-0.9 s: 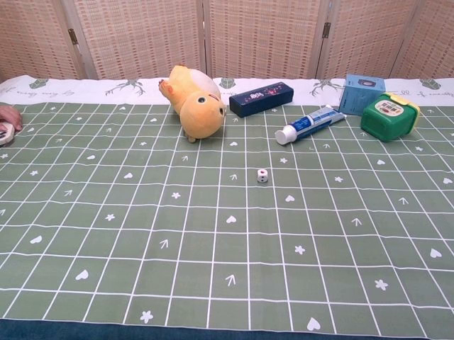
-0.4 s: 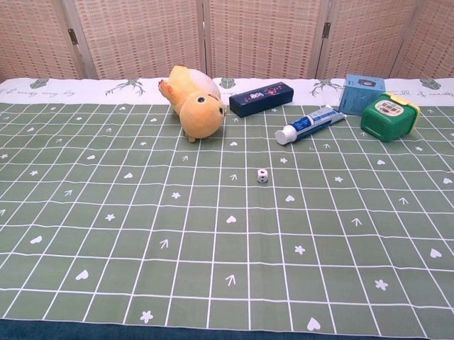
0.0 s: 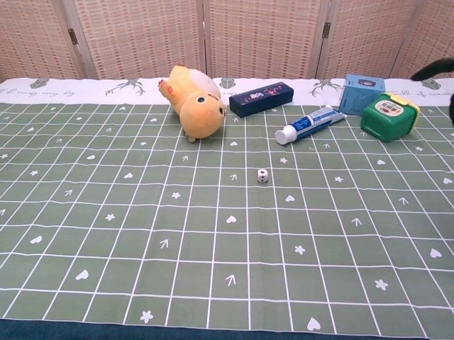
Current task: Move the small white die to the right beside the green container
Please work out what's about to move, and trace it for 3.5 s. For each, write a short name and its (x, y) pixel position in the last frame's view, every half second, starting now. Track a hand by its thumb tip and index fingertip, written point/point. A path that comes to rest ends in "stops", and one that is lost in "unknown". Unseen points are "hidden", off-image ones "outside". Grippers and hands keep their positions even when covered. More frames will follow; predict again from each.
small white die: (262, 176) (262, 176) (262, 176) (262, 176) (264, 171) (302, 126) (383, 158) (394, 159)
right robot hand: (453, 130)/(411, 78) (319, 157)/(304, 141) (278, 176)/(267, 160) (260, 179)/(255, 169) (260, 175)/(259, 166) (299, 131)/(298, 120) (397, 124)/(367, 69) (453, 120)/(435, 63)

